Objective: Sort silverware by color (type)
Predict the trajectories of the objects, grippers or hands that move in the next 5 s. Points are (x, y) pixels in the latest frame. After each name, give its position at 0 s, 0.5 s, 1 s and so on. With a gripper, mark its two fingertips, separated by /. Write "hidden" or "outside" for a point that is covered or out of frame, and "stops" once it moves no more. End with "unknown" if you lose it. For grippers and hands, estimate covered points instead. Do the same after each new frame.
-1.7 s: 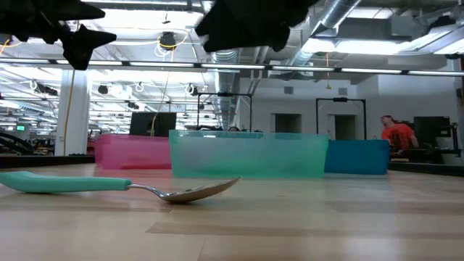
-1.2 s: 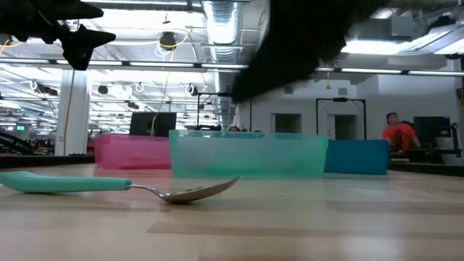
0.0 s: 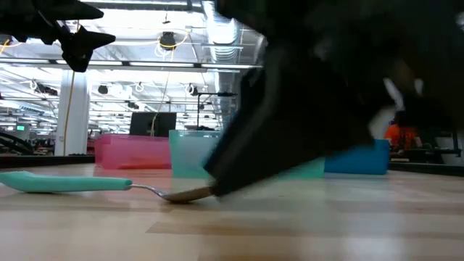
spoon with green handle: (119, 187) (119, 187) (117, 186) (139, 175) (151, 172) (160, 147) (168, 98) (203, 34) (249, 40) (267, 48) (261, 76)
robot's left gripper: (114, 39)/(103, 18) (114, 39)/(103, 19) (113, 41)/(103, 21) (113, 41)/(103, 21) (113, 41)/(103, 21) (113, 44)/(103, 24) (113, 44)/(103, 25) (113, 46)/(103, 28) stops
robot's right gripper: (223, 185)/(214, 166) (230, 202)/(219, 183) (217, 194)/(210, 178) (214, 188)/(212, 183) (212, 185)/(212, 184) (214, 171)/(214, 170) (214, 112)/(214, 112) (241, 46)/(241, 46) (286, 39)/(287, 39) (293, 55)/(293, 54) (299, 73)/(299, 72)

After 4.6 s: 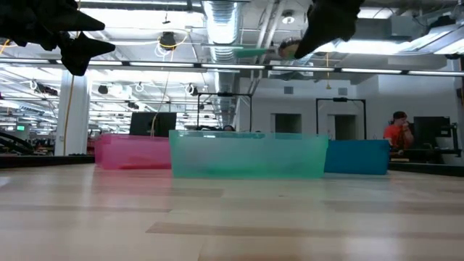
spoon with green handle: (269, 51) (259, 85) (248, 116) (246, 119) (241, 115) (244, 126) (251, 138) (256, 144) hidden hidden hidden
robot's left gripper: (113, 48)/(104, 30) (114, 48)/(104, 30) (115, 53)/(107, 36) (115, 55)/(108, 39) (115, 55)/(108, 39) (115, 55)/(108, 39) (115, 55)/(108, 39) stops
robot's right gripper: (295, 57)/(296, 56) (295, 83)/(295, 82) (291, 114)/(290, 113) (285, 114)/(285, 113) (280, 116)/(280, 116) (279, 122)/(279, 122) (289, 139)/(288, 139) (286, 141)/(285, 141) (287, 142)/(285, 142) (258, 87)/(256, 93) (251, 43)/(251, 54)

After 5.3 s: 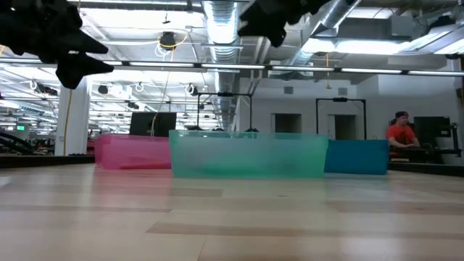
robot's left gripper: (112, 69)/(107, 54) (106, 21)/(97, 2) (102, 13)/outside (103, 11)/outside (104, 17)/outside (116, 48)/(105, 32) (119, 58)/(108, 42) stops
robot's right gripper: (240, 21)/(239, 35) outside outside outside/(360, 15) (360, 47)/(357, 59) (357, 66)/(355, 76) (357, 70)/(355, 80) (357, 71)/(355, 80) stops

